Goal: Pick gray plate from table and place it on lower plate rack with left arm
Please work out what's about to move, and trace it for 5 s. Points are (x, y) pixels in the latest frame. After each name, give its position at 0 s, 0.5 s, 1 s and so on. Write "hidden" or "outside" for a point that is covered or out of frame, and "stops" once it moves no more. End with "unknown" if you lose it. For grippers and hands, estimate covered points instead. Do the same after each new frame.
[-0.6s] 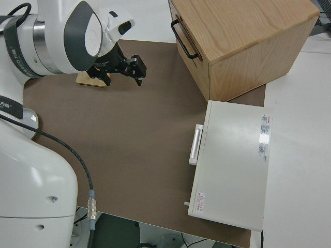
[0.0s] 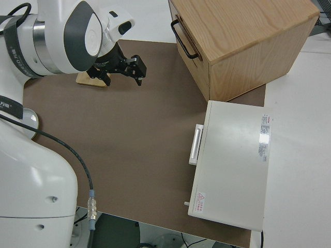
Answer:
gray plate: (22, 125) (22, 125) (22, 125) (22, 125) (22, 125) (22, 125) (22, 125) (22, 125) (16, 123) (9, 121) hidden

